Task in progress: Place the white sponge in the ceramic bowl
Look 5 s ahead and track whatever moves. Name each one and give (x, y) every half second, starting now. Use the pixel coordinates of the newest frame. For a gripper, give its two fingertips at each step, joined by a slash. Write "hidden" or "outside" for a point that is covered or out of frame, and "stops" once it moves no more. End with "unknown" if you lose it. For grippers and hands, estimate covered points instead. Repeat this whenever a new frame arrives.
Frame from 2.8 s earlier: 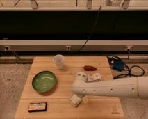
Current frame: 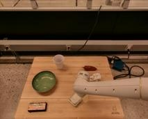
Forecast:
white sponge: (76, 99) (76, 99) (76, 99) (76, 99) (77, 99) (76, 98) (71, 94) (62, 89) (53, 86) (49, 83) (48, 81)
robot's right gripper: (85, 101)/(75, 88) (85, 101)/(75, 88) (85, 101)/(75, 87) (84, 103)/(73, 90) (81, 103)/(73, 95) (76, 100)/(75, 98) (71, 94)/(70, 94) (61, 90)/(60, 89) (51, 87)/(50, 87) (48, 84)/(47, 83) (51, 83)/(44, 80)

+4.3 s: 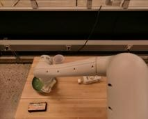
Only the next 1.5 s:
white sponge: (49, 85) (49, 82) (48, 80) (49, 79)
robot's right gripper: (48, 85)/(47, 85) (50, 83)/(45, 81) (53, 83)/(41, 78) (55, 82)/(41, 76)

